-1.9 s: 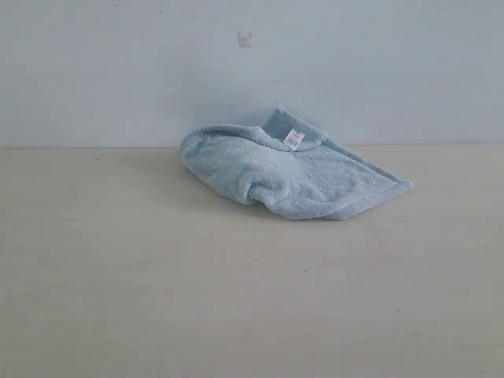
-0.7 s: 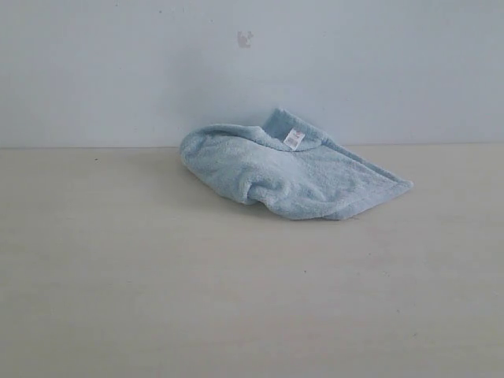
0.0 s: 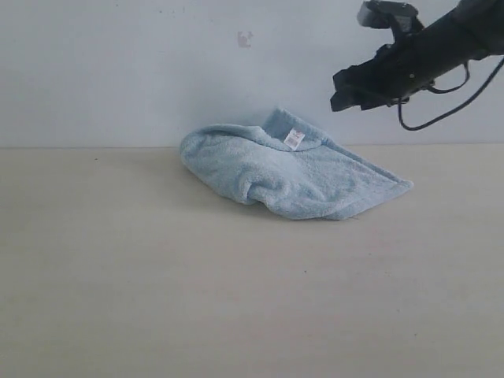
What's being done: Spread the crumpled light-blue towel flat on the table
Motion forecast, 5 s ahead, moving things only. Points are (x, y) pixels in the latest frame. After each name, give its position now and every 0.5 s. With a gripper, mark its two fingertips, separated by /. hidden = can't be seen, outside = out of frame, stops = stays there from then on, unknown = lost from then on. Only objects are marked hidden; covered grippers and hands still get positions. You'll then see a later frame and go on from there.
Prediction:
light-blue towel: (290, 170) (290, 170) (290, 173) (312, 195) (351, 237) (384, 276) (384, 276) (384, 276) (384, 275) (384, 272) (392, 197)
right gripper: (335, 80)/(333, 105) (287, 131)/(293, 140) (291, 160)/(305, 172) (305, 177)/(328, 196) (335, 217)/(365, 239) (369, 239)/(394, 256) (393, 194)/(410, 213) (391, 187)/(409, 207) (378, 195)/(403, 213) (380, 189)/(411, 210) (430, 17)/(458, 43)

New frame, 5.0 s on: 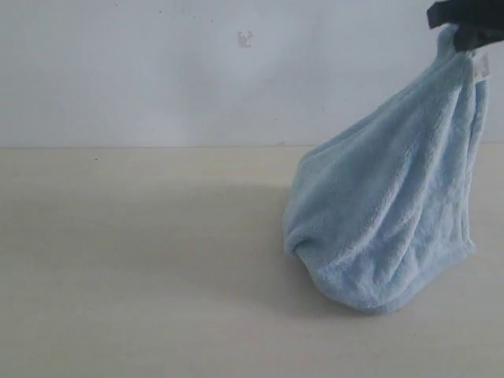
light-blue towel: (392, 197) (469, 169) (478, 205) (471, 282) (472, 303) (471, 260) (472, 251) (472, 247) (460, 236) (404, 197) (338, 162)
left gripper: outside outside outside outside (4, 272)/(0, 260) (161, 227)/(139, 208) (276, 249)/(263, 219) (354, 305)/(338, 259) (380, 300)/(359, 253) (289, 197)/(277, 175) (192, 114)/(184, 103)

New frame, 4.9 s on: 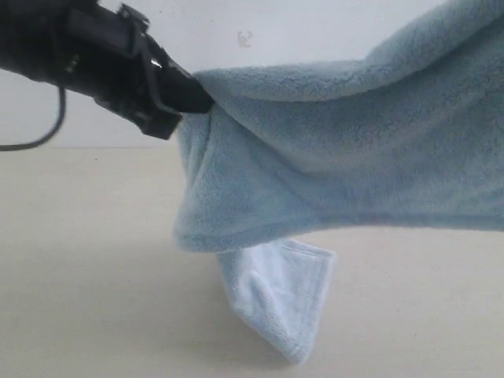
light-blue towel: (346, 154) (302, 198) (376, 281) (409, 314) (409, 314) (409, 315) (409, 315) (406, 310) (402, 305) (398, 299) (365, 293)
left gripper: (211, 105)/(203, 94) (118, 153)/(109, 139) (136, 214)/(150, 189) (184, 261)/(192, 239) (226, 282)/(215, 262) (239, 291)/(224, 272) (241, 298)/(229, 287) (243, 286)/(231, 279) (245, 269)/(232, 267) (247, 252)/(233, 254) (152, 251)/(143, 245)

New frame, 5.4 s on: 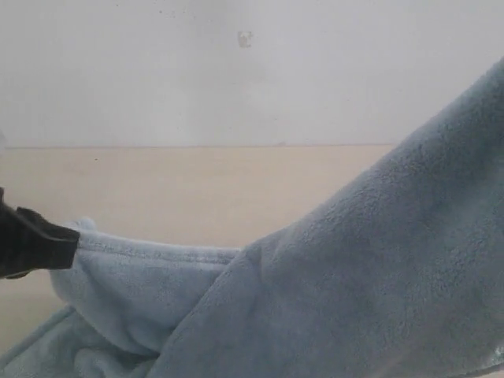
light-blue towel: (339, 287) (260, 283) (252, 270) (250, 269) (246, 302) (240, 300) (240, 301) (240, 301) (240, 301) (240, 301) (256, 297)
left gripper: (76, 250)/(71, 238) outside outside outside (16, 178)/(2, 182) (36, 145)/(4, 155) outside outside outside outside outside
right gripper: outside outside outside outside (438, 159)/(460, 169) (385, 99)/(401, 122) (414, 146)/(437, 165) (412, 183)/(436, 201) (370, 174)/(390, 196) (355, 190)/(377, 207) (390, 200)/(415, 219)

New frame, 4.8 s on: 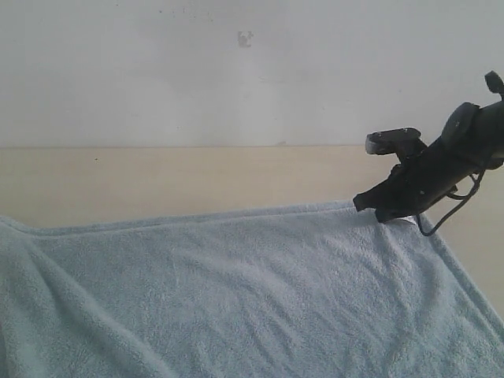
light-blue towel: (240, 301) (280, 291) (285, 289) (285, 289) (285, 289) (285, 289) (285, 289) (285, 289) (261, 287) (243, 285) (244, 285)
left gripper: outside outside outside (19, 214)/(6, 229) (61, 209)/(33, 227) (109, 173)/(80, 187) (133, 186)/(104, 198) (125, 195)/(96, 207) (83, 196)/(54, 213) (63, 195)/(33, 213) (74, 196)/(44, 212)
right gripper: (356, 203)/(380, 217) (440, 195)/(469, 220) (445, 159)/(469, 184) (418, 160)/(441, 186) (453, 250)/(486, 274) (454, 237)/(487, 266) (454, 232)/(487, 262) (454, 232)/(487, 262) (432, 237)/(466, 257) (420, 161)/(445, 183) (407, 182)/(437, 202)

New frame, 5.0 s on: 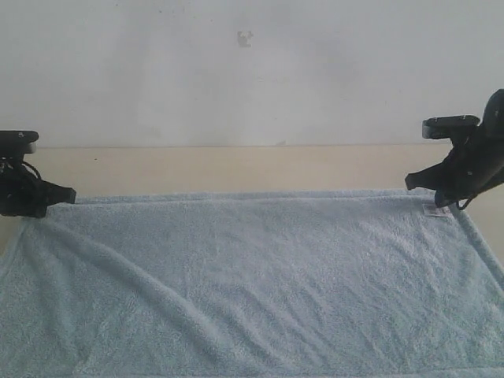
light-blue towel: (244, 285) (251, 284) (258, 283) stops
left gripper: (74, 196)/(44, 212) (68, 183)/(38, 198) (62, 170)/(31, 185) (51, 177)/(23, 195) (51, 210)/(23, 231) (59, 267)/(30, 287) (55, 293)/(24, 314) (52, 303)/(21, 324) (49, 320)/(17, 339) (48, 320)/(16, 336) (49, 309)/(20, 320)
right gripper: (407, 182)/(437, 202) (419, 182)/(452, 202) (431, 182)/(467, 202) (443, 179)/(479, 199) (457, 219)/(493, 241) (470, 257)/(502, 278) (477, 283)/(502, 305) (480, 293)/(502, 315) (481, 299)/(502, 321) (486, 311)/(502, 331) (493, 320)/(502, 337)

